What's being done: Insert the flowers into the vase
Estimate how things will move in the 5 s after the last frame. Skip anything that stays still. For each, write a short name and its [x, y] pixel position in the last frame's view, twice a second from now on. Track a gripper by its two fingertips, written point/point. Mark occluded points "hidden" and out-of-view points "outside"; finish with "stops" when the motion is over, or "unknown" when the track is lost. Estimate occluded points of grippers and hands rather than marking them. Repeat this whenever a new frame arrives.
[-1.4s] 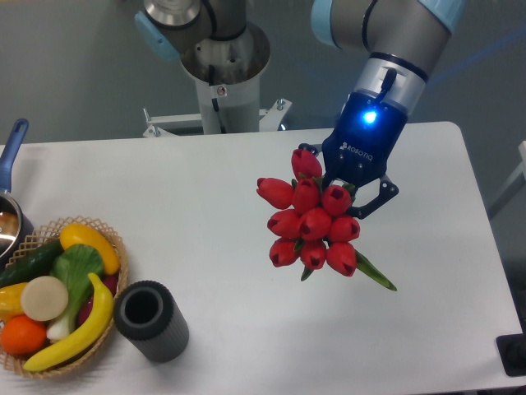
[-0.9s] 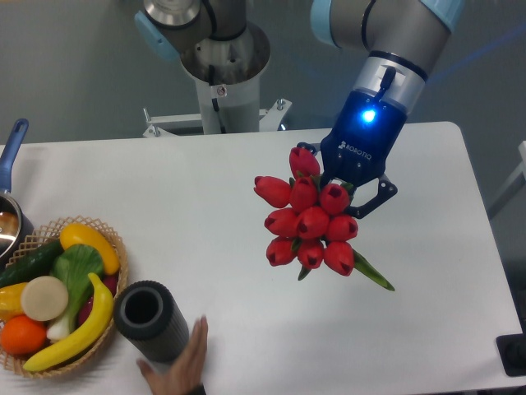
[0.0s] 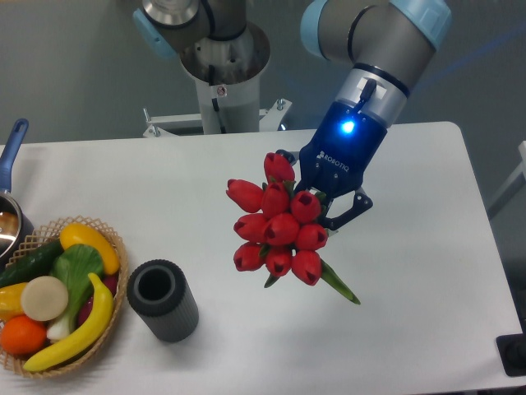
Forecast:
bouquet of red tulips: [282, 225] [248, 232] [178, 221] [142, 188] [117, 210] [109, 232] [120, 252] [129, 268] [133, 275] [134, 277] [135, 279]
gripper: [295, 249]/[276, 237] [269, 258]/[250, 244] [199, 258]/[183, 241] [144, 226]/[133, 205] [103, 244]/[94, 222] [112, 262]/[104, 241] [124, 279]/[116, 259] [133, 292]/[125, 272] [139, 297]/[130, 278] [141, 297]/[131, 274] [153, 306]/[133, 263]

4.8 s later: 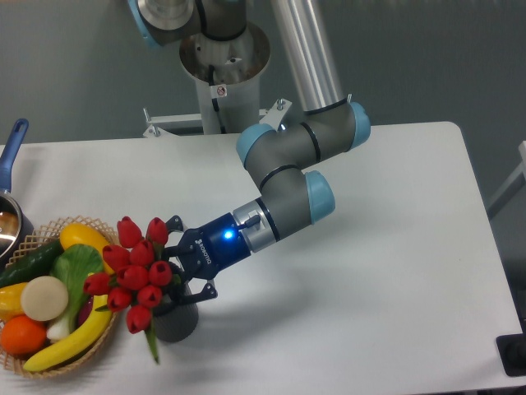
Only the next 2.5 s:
gripper: [148, 303]/[132, 269] [168, 310]/[143, 261] [200, 301]/[170, 256] [275, 285]/[241, 251] [351, 218]/[305, 197] [380, 173]/[339, 152]

